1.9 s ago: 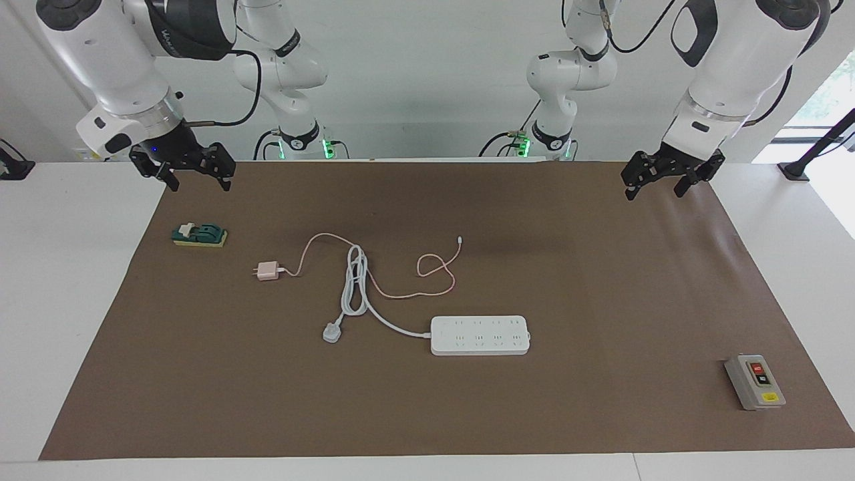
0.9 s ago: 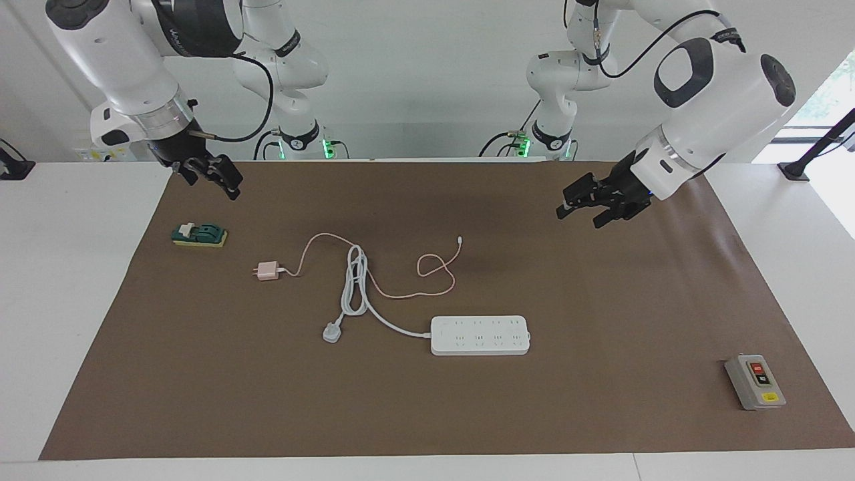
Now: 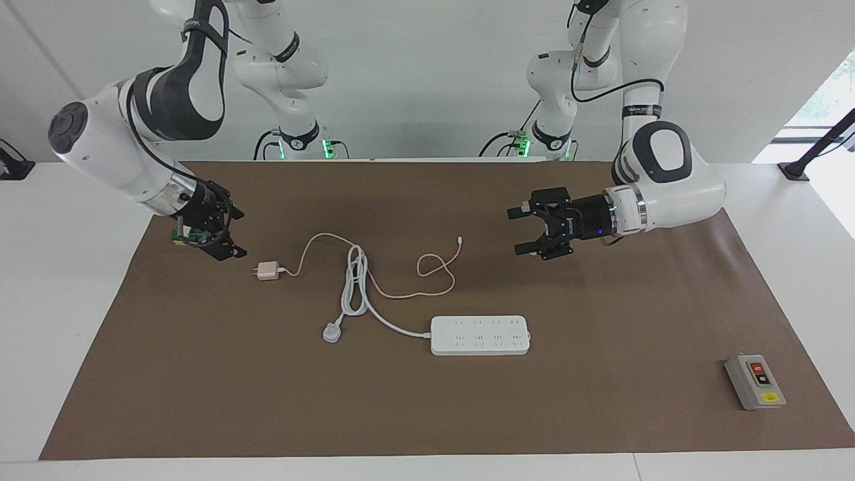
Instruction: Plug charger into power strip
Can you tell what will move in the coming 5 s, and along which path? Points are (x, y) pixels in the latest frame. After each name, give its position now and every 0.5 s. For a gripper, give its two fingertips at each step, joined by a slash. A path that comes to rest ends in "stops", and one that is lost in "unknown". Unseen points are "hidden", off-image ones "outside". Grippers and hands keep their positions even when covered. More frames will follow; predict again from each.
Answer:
pink charger with cable: (269, 271) (269, 271) (269, 271) (269, 271) (269, 271) (269, 271) (281, 269) (302, 264) (349, 256) (393, 243) (419, 238)
robot's left gripper: (513, 215)/(521, 247) (502, 215)/(501, 248) (477, 224)/(473, 247) (458, 224)/(454, 245) (453, 222)/(449, 244) (451, 226)/(448, 246) (452, 227)/(449, 247) (453, 227)/(449, 248) (454, 227)/(450, 249) (453, 236)/(450, 256) (448, 239)/(446, 260)
robot's right gripper: (239, 215)/(242, 250) (264, 235)/(258, 270) (265, 244)/(260, 277) (263, 249)/(262, 281) (262, 254)/(261, 285) (264, 258)/(263, 284) (269, 267)/(268, 283) (298, 258)/(296, 275) (355, 249)/(354, 266) (391, 237)/(390, 255) (415, 231)/(416, 248)

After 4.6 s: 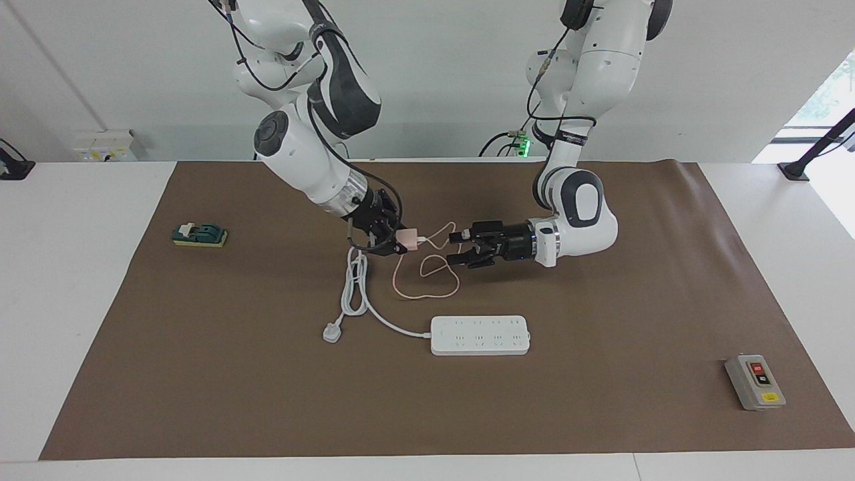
pink charger with cable: (406, 239) (424, 239) (428, 250) (429, 252) (429, 253) (427, 254) (427, 254) (427, 256) (427, 258) (431, 261) (447, 268)
robot's left gripper: (453, 239)/(450, 259) (448, 240)/(446, 261) (442, 241)/(443, 263) (431, 237)/(434, 260) (432, 238)/(435, 261) (436, 238)/(438, 262) (437, 239)/(438, 262) (430, 250)/(430, 260) (429, 252)/(430, 260) (438, 255)/(438, 264) (452, 262)/(451, 270)
robot's right gripper: (400, 233)/(400, 251) (418, 232)/(419, 249) (422, 243)/(423, 260) (423, 244)/(424, 262) (423, 245)/(423, 263) (422, 246)/(423, 264) (422, 247)/(422, 264) (421, 248)/(421, 266) (420, 248)/(421, 267) (417, 237)/(417, 274) (370, 245)/(376, 279)

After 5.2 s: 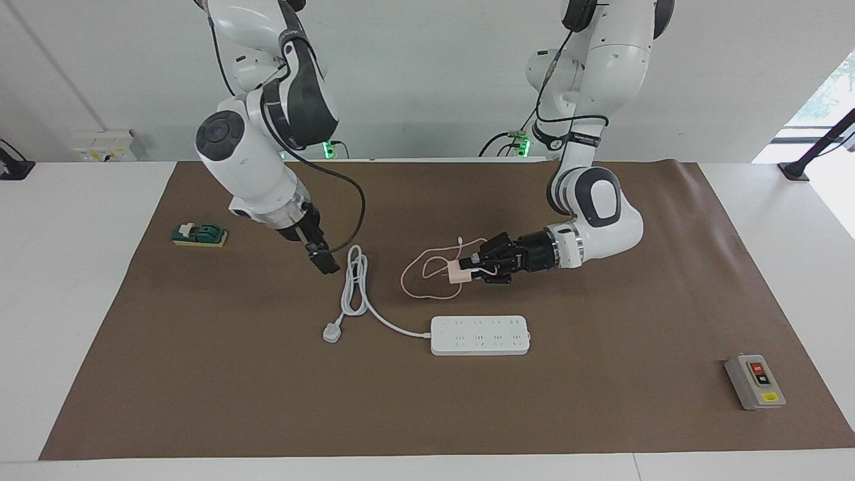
pink charger with cable: (458, 273) (482, 274) (502, 271) (586, 237) (597, 230) (604, 226) (627, 216) (625, 216) (616, 232) (576, 271) (554, 285)
robot's left gripper: (461, 265)/(462, 274) (482, 268)/(487, 277) (525, 259)/(535, 264) (584, 234)/(596, 235) (598, 228)/(609, 225) (599, 225)/(610, 221) (626, 216)/(634, 209) (629, 218)/(635, 208) (622, 246)/(623, 234) (580, 277)/(578, 264) (553, 294)/(551, 281)
robot's right gripper: (328, 238)/(342, 270) (256, 216)/(285, 239) (228, 186)/(266, 200) (221, 185)/(261, 196) (209, 183)/(252, 191) (205, 178)/(248, 185) (178, 170)/(221, 177) stops

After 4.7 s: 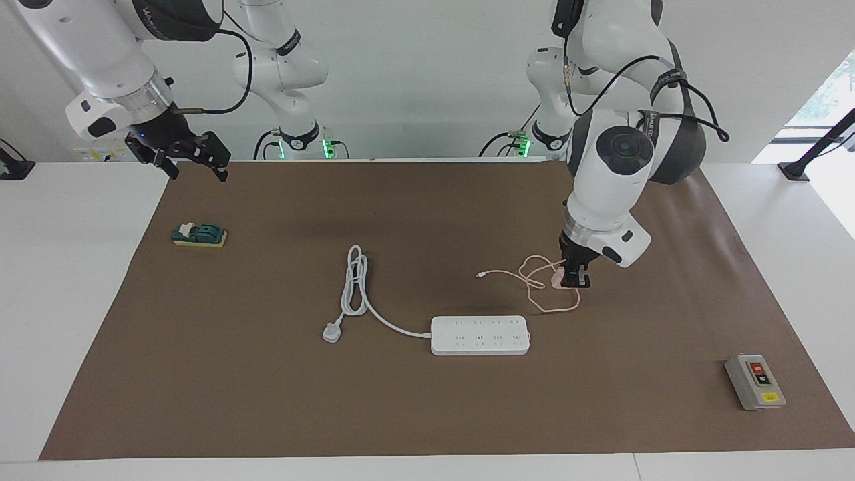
pink charger with cable: (562, 278) (548, 290) (529, 307) (524, 315) (521, 319) stops
robot's left gripper: (565, 284)/(562, 271) (544, 305)/(542, 292) (533, 313)/(531, 301) (527, 323)/(525, 310) (519, 324)/(518, 312) stops

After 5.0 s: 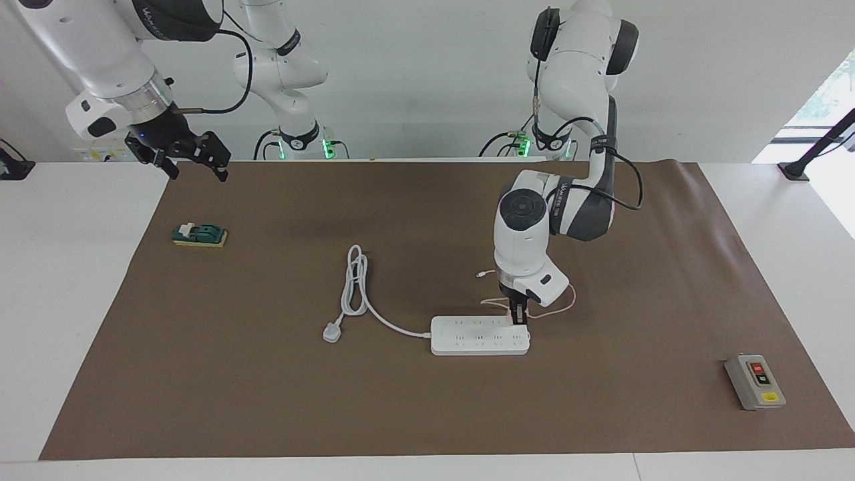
robot's left gripper: (517, 320)/(516, 308) (517, 322)/(516, 310) (517, 323)/(516, 311) (515, 326)/(514, 311) (548, 320)/(546, 283) (614, 290)/(625, 255) (703, 231)/(731, 206) (693, 180)/(728, 161) (662, 184)/(706, 178) (633, 188)/(677, 186) (626, 185)/(669, 183)

